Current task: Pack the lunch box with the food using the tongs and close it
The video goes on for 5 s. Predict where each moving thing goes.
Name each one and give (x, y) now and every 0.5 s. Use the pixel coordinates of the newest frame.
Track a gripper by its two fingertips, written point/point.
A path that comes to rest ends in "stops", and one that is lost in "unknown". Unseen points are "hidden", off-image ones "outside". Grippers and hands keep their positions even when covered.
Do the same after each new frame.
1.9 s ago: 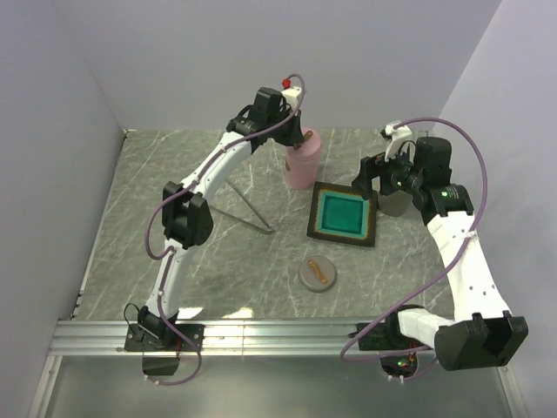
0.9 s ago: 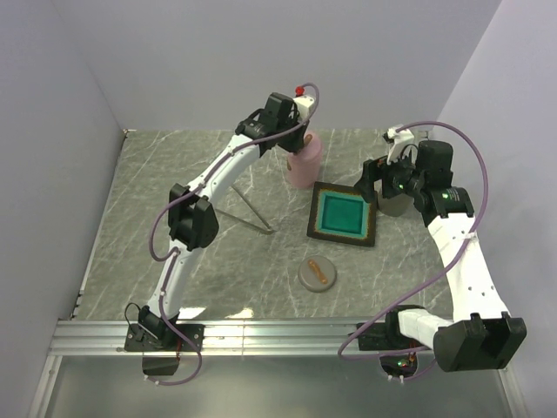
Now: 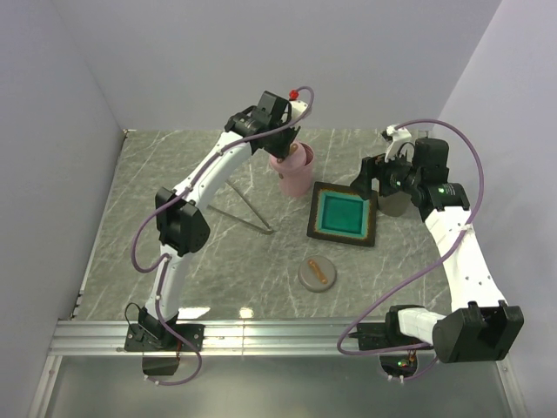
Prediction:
robot's left gripper: (288, 154)/(288, 154) (293, 146)/(293, 146) (297, 152)/(297, 152) (296, 151)/(300, 153) (296, 146)/(305, 152) (257, 111)/(272, 113) (220, 107)/(237, 106) (216, 108)/(232, 107) (214, 113)/(229, 112) (214, 115)/(229, 114) (214, 117)/(229, 116)
robot's right gripper: (352, 184)/(375, 176) (353, 186)/(376, 178) (353, 189)/(376, 181) (351, 190)/(373, 183) (346, 177)/(364, 175) (328, 152)/(347, 151) (294, 149)/(309, 150) (290, 143)/(305, 145) (288, 151)/(302, 153) (291, 150)/(302, 152) (295, 149)/(298, 150)

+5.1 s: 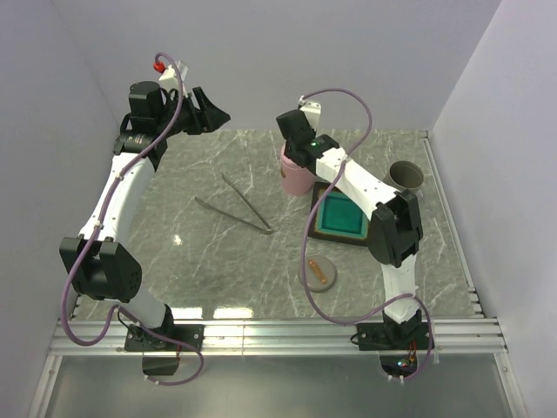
pink lid with leather strap: (298, 153) (298, 152) (300, 151) (303, 149) (304, 148) (303, 145) (303, 143) (308, 140) (305, 144) (303, 148) (302, 151)
robot's right gripper: (297, 149)/(299, 149) (299, 147)/(300, 147) (305, 146)/(305, 146) (307, 145)/(307, 145) (306, 141)/(306, 141) (307, 138)/(307, 138) (310, 137)/(310, 137) (312, 133)/(312, 133) (308, 137)/(308, 137) (304, 143)/(304, 143) (302, 145)/(302, 145)

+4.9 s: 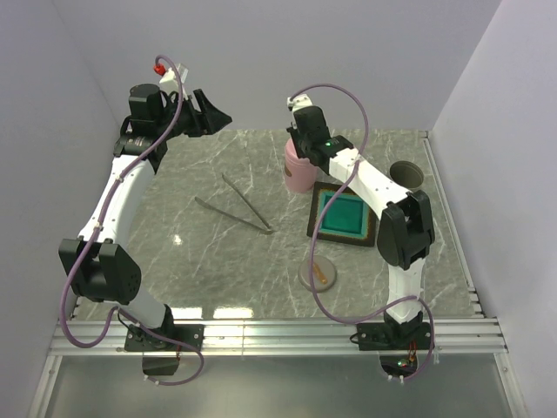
grey lid with leather strap: (317, 273) (317, 273) (317, 273) (317, 273) (317, 273) (317, 273) (317, 273) (323, 264) (340, 239) (378, 204) (444, 167)
robot's left gripper: (215, 120)/(230, 118) (215, 120)/(231, 118) (212, 122)/(229, 122) (194, 121)/(218, 126) (169, 144)/(196, 148) (165, 153)/(191, 153) (168, 155)/(192, 154) (169, 155)/(193, 154) (174, 155)/(197, 155) (179, 158)/(203, 160) (180, 159)/(204, 162)
robot's right gripper: (303, 145)/(303, 145) (301, 148)/(301, 148) (289, 150)/(308, 143) (322, 152)/(349, 134) (335, 249)/(352, 233) (320, 266)/(334, 252) (311, 278)/(321, 266) (312, 271)/(314, 269) (310, 258)/(310, 258) (381, 199)/(381, 199) (442, 164)/(442, 164)

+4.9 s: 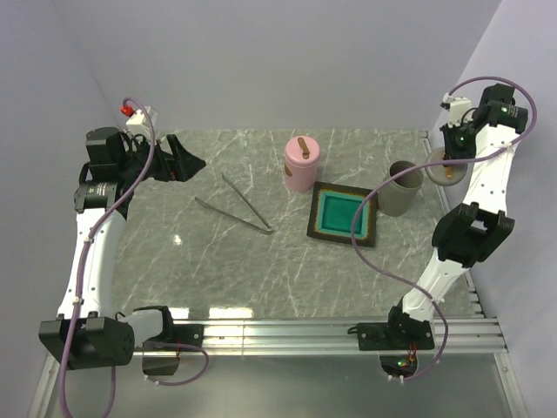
grey lid with leather strap: (446, 166) (428, 169) (414, 170) (408, 173) (406, 174) (405, 174) (403, 172) (401, 169) (393, 161) (380, 151) (362, 152)
grey cylindrical container: (399, 189) (399, 189) (399, 189) (399, 188) (399, 188) (399, 188) (397, 187) (395, 184) (389, 176) (380, 168) (369, 166)
robot's left gripper: (180, 159)/(204, 162) (182, 165)/(205, 167) (183, 166)/(206, 168) (183, 166)/(206, 168) (184, 169)/(207, 171) (184, 169)/(207, 171) (184, 169)/(207, 171) stops
robot's right gripper: (445, 163)/(445, 163) (428, 166)/(428, 166) (415, 165)/(415, 165) (406, 168)/(406, 168) (404, 169)/(404, 169) (403, 170)/(403, 170) (402, 168)/(402, 168) (399, 163)/(399, 163) (396, 156)/(396, 156) (381, 145)/(381, 145) (356, 144)/(356, 144)

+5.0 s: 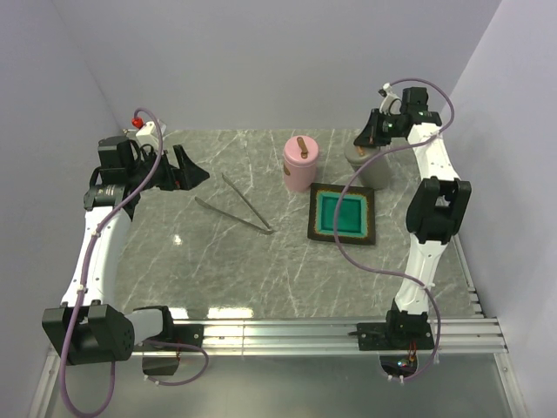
grey lid with leather strap: (362, 152) (384, 151) (386, 151) (387, 152) (387, 152) (384, 151) (378, 149) (359, 147) (342, 146) stops
grey cylindrical container: (369, 166) (380, 168) (381, 168) (382, 168) (382, 168) (378, 167) (372, 166) (355, 163) (340, 162) stops
robot's left gripper: (185, 173)/(208, 174) (186, 174)/(208, 174) (186, 174)/(208, 174) (186, 174)/(208, 174) (187, 173)/(209, 172) (188, 172)/(209, 170) (190, 175)/(210, 173) (214, 181)/(231, 180) (253, 180)/(264, 178) (243, 169)/(260, 168) (206, 156)/(231, 162)
robot's right gripper: (356, 144)/(356, 144) (379, 145)/(379, 145) (384, 146)/(388, 147) (390, 140)/(399, 143) (423, 161)/(433, 168) (412, 173)/(421, 182) (390, 172)/(398, 180) (369, 167)/(378, 174) (353, 167)/(361, 173) (368, 158)/(377, 163) (374, 177)/(386, 178)

